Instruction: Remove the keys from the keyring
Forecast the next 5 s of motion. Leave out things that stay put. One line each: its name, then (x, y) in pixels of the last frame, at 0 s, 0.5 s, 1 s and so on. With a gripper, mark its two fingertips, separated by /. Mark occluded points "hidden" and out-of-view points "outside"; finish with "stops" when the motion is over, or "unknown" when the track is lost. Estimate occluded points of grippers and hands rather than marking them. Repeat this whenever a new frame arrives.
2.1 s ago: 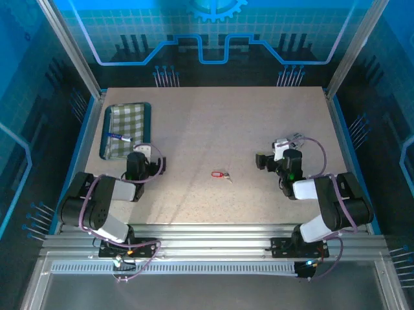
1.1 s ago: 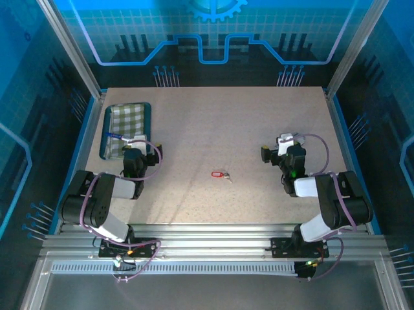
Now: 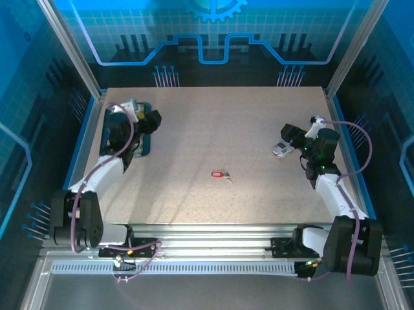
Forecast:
keyring with key and red tag: (221, 176) (221, 176) (221, 176) (222, 176) (222, 177) (223, 177) (223, 157) (221, 137) (224, 148) (232, 140) (232, 141)
robot's left gripper: (143, 115)/(157, 112) (205, 146)/(210, 146) (218, 162)/(223, 164) (220, 171)/(224, 173) (222, 173)/(225, 175) (223, 175)/(223, 175) (222, 151)/(222, 151) (219, 128)/(219, 128) (225, 140)/(225, 140) (230, 137)/(230, 137) (232, 140)/(232, 140)
robot's right gripper: (285, 125)/(297, 130) (260, 142)/(270, 144) (259, 146)/(270, 148) (259, 147)/(269, 149) (259, 149)/(269, 151) (259, 149)/(269, 152) (246, 147)/(254, 145) (239, 129)/(243, 122) (235, 139)/(238, 127) (237, 145)/(239, 134) (238, 141)/(241, 131)

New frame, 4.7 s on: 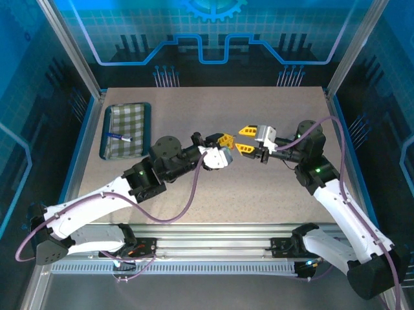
robot's left gripper: (231, 138)/(231, 138) (232, 140)/(232, 140) (233, 141)/(233, 141) (230, 137)/(232, 143) (217, 133)/(222, 143) (217, 133)/(223, 145) (222, 134)/(225, 141) (227, 133)/(230, 140) (231, 136)/(231, 138) (230, 138)/(230, 138) (228, 138)/(228, 138)
robot's right gripper: (236, 144)/(239, 133) (236, 142)/(239, 133) (235, 141)/(237, 135) (236, 138)/(236, 138) (237, 139)/(237, 139) (237, 135)/(237, 135) (235, 136)/(235, 136) (235, 139)/(235, 139) (235, 140)/(235, 139) (238, 140)/(239, 128) (244, 139)/(246, 132)

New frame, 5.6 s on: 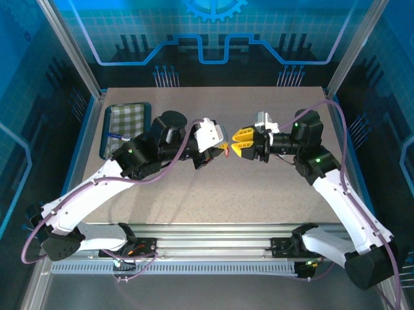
keyring with key and red tag: (227, 150) (227, 148) (225, 145) (225, 131) (226, 128) (226, 129) (226, 129) (225, 130) (231, 137) (230, 148) (229, 153)
robot's left gripper: (226, 144)/(226, 144) (226, 145)/(226, 145) (221, 134)/(225, 144) (208, 119)/(214, 127) (216, 119)/(221, 129) (221, 122)/(224, 129) (223, 126)/(224, 127) (224, 127)/(224, 127) (225, 128)/(225, 128) (228, 147)/(228, 147) (226, 148)/(226, 148)
robot's right gripper: (233, 145)/(234, 139) (229, 148)/(229, 144) (229, 144)/(229, 144) (229, 123)/(229, 123) (231, 122)/(231, 122) (230, 124)/(230, 124) (228, 125)/(228, 125) (229, 128)/(227, 122) (239, 126)/(241, 120) (236, 145)/(237, 139) (229, 150)/(230, 147)

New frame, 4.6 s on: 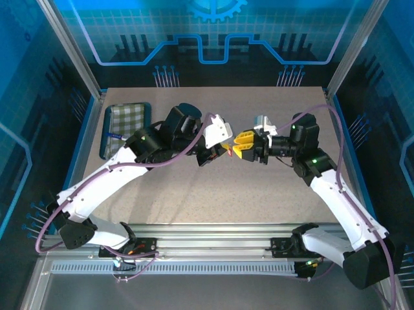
keyring with key and red tag: (230, 150) (228, 153) (227, 148) (227, 141) (226, 134) (226, 132) (226, 131) (222, 133) (224, 141) stops
robot's left gripper: (228, 147)/(228, 147) (226, 148)/(226, 148) (219, 137)/(223, 144) (212, 122)/(216, 130) (220, 122)/(224, 130) (223, 126)/(225, 131) (226, 126)/(226, 127) (222, 129)/(222, 129) (223, 135)/(223, 135) (224, 137)/(224, 137) (223, 131)/(225, 137)
robot's right gripper: (234, 147)/(235, 141) (229, 149)/(230, 148) (229, 143)/(229, 143) (231, 124)/(231, 124) (230, 127)/(230, 127) (230, 127)/(230, 127) (230, 126)/(230, 126) (238, 123)/(238, 117) (230, 138)/(230, 131) (226, 136)/(226, 135) (227, 135)/(227, 135)

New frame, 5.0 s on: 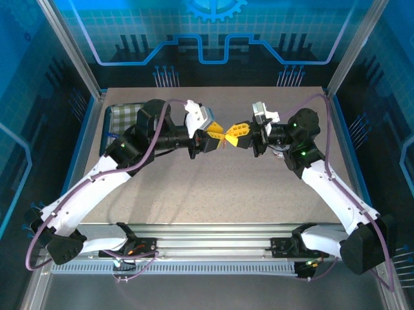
robot's right gripper: (227, 135)/(227, 135) (228, 133)/(228, 133) (229, 133)/(229, 133) (229, 132)/(229, 132) (229, 132)/(229, 132) (229, 131)/(229, 131) (229, 131)/(229, 131) (237, 131)/(237, 122) (236, 141)/(237, 129) (229, 141)/(228, 130) (227, 143)/(226, 132)

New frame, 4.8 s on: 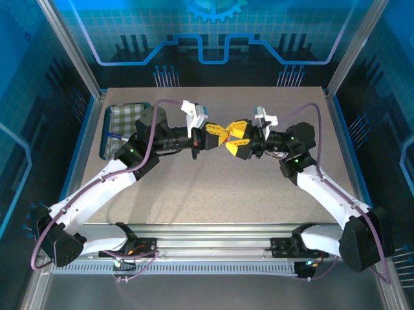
robot's right gripper: (227, 144)/(226, 131) (227, 143)/(226, 133) (228, 141)/(228, 138) (228, 144)/(228, 136) (226, 143)/(226, 138) (225, 141)/(225, 139) (223, 141)/(222, 135) (224, 138)/(223, 136) (229, 135)/(229, 132) (229, 133)/(229, 133) (234, 137)/(234, 137)

